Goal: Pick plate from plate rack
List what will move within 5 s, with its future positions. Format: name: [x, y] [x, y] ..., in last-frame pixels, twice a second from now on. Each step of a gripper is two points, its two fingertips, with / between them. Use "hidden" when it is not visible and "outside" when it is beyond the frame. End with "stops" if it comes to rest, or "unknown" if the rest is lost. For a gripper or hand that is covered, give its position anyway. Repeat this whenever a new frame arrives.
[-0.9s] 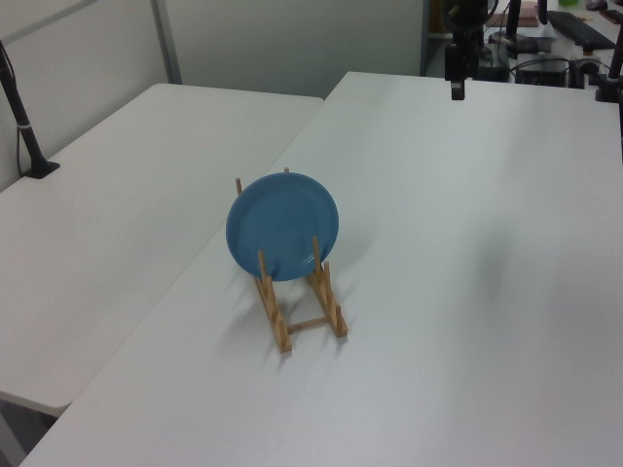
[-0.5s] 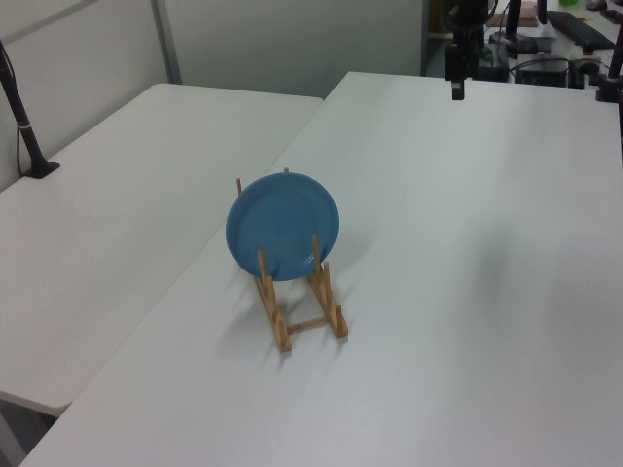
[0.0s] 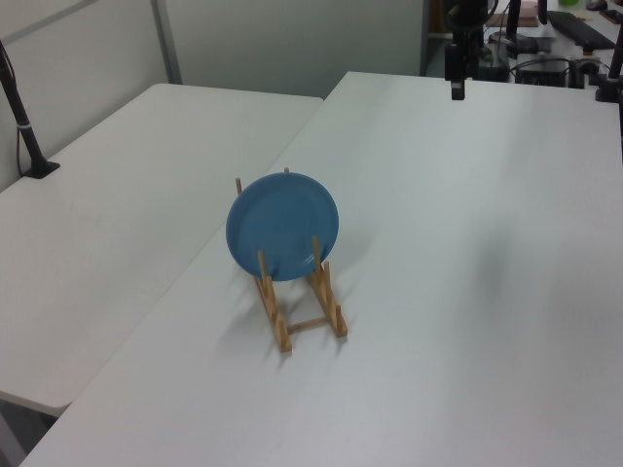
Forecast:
blue plate: [282, 227] [282, 227] [282, 227] [282, 227] [282, 227] [282, 227] [282, 227] [283, 226] [282, 221] [277, 199] [284, 169]
gripper: [472, 79]/[459, 100] [458, 78]/[445, 99] [415, 92]/[403, 114] [374, 126]/[355, 155] [348, 150]/[329, 176] [331, 169]/[313, 193] [327, 178]/[312, 199] [321, 185]/[316, 191] [317, 178]/[315, 181] [315, 167]/[314, 169] [328, 134]/[326, 136]

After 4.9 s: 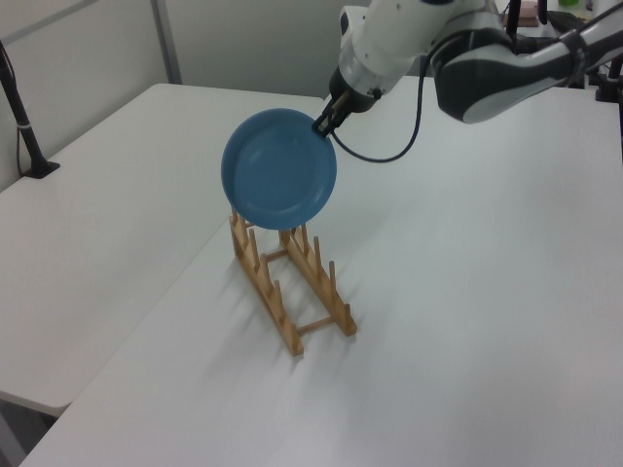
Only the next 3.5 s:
blue plate: [278, 169] [307, 168] [384, 174] [457, 197] [495, 226] [499, 240] stops
gripper: [323, 134]/[321, 136] [346, 134]/[344, 136] [397, 140]/[397, 142] [446, 162]/[448, 163] [464, 203]/[467, 204] [464, 211]/[467, 212] [442, 173]/[456, 188] [451, 93]/[445, 118]

